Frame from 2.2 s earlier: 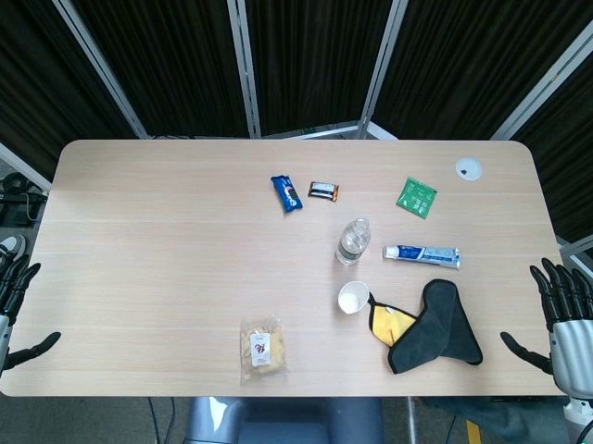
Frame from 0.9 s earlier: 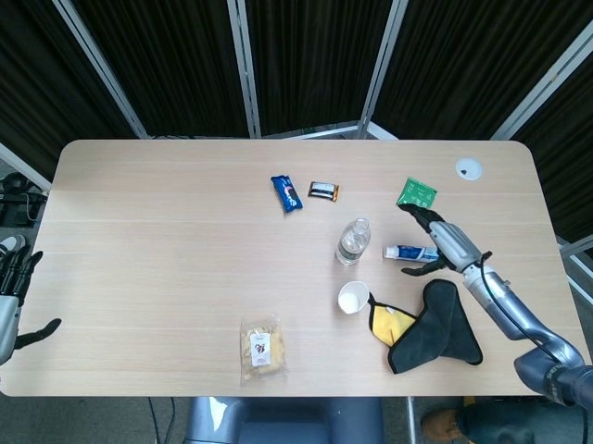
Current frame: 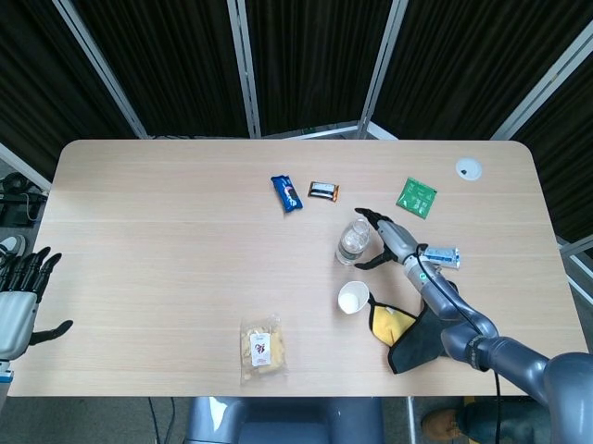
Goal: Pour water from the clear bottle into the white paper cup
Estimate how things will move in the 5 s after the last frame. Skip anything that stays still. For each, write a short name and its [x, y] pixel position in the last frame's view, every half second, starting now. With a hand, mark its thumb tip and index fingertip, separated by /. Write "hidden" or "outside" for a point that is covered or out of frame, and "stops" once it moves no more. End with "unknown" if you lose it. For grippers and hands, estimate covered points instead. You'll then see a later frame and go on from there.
clear plastic water bottle: [353, 241] [354, 240] [355, 238] [370, 231] [413, 246] [440, 266] [430, 269] [422, 270] stops
left robot hand: [72, 322]/[61, 253] [71, 321]/[60, 253] [71, 321]/[60, 253] [74, 322]/[64, 254] [80, 328]/[72, 259] [84, 333]/[77, 263] [80, 332]/[71, 262] stops
right robot hand: [355, 265]/[355, 209] [345, 257]/[348, 210] [340, 251]/[343, 217] [355, 244]/[358, 218] [403, 263]/[401, 230] [436, 284]/[428, 246] [428, 286]/[420, 247] [420, 287]/[409, 249] stops

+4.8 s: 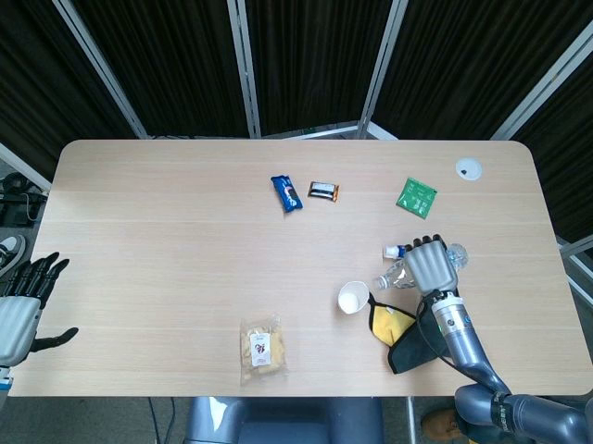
clear plastic water bottle: [423, 268] [424, 267] [424, 268] [424, 268] [418, 265] [403, 257] [377, 252] [358, 251] [358, 250] [366, 251] [372, 254]
right robot hand: [418, 285]/[406, 247] [419, 285]/[407, 248] [419, 285]/[407, 248] [418, 285]/[406, 248] [410, 282]/[401, 245] [390, 274]/[390, 237] [361, 269]/[370, 231] [343, 265]/[355, 229] [343, 263]/[352, 228] [351, 265]/[353, 231] [360, 271]/[361, 219]

